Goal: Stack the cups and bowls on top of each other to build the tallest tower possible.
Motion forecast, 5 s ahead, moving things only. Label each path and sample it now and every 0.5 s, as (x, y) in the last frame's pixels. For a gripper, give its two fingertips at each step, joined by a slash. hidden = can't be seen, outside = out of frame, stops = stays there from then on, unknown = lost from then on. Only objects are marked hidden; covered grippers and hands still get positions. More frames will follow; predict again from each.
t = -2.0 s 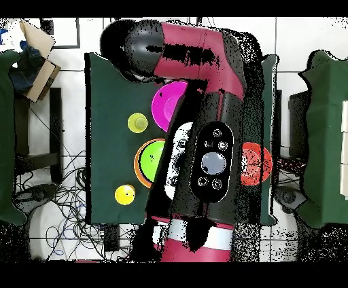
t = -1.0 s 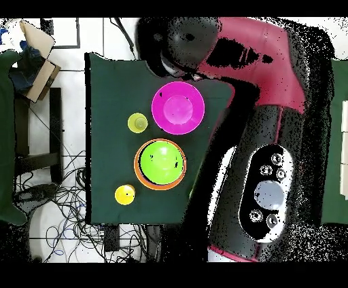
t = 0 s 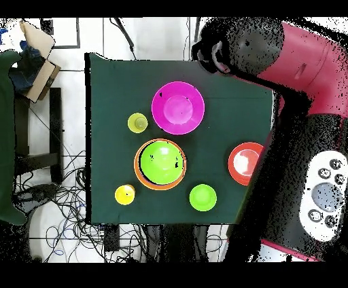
gripper: (234, 38)/(241, 53) (225, 43)/(233, 56) (217, 51)/(225, 62) (213, 70)/(221, 80) (213, 81)/(221, 90) (210, 99)/(218, 107) (207, 114)/(215, 122) (211, 114)/(220, 122) (218, 110)/(226, 118) (215, 111)/(224, 118) (215, 121)/(223, 127)

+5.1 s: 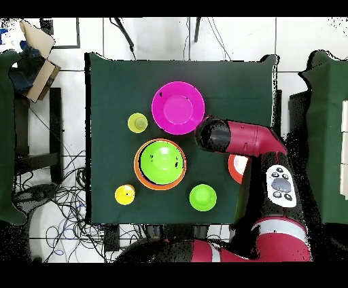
gripper: (216, 123)/(224, 129) (219, 128)/(228, 134) (220, 139)/(228, 146) (226, 153)/(235, 159) (229, 160)/(238, 165) (225, 160)/(234, 165) (224, 162)/(233, 167) (227, 161)/(236, 166) (230, 155)/(239, 160) (232, 148)/(241, 153) (230, 147)/(236, 150)

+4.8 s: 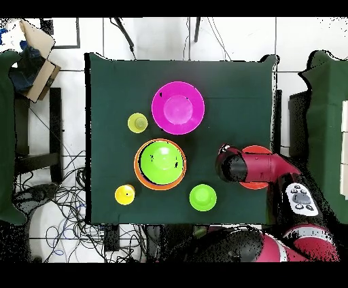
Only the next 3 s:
red bowl: (254, 167) (253, 162) stops
gripper: (230, 146)/(239, 151) (232, 149)/(232, 149) (233, 152)/(233, 152) (238, 149)/(238, 149) (229, 140)/(238, 146) (218, 139)/(227, 144) (213, 149)/(222, 154)

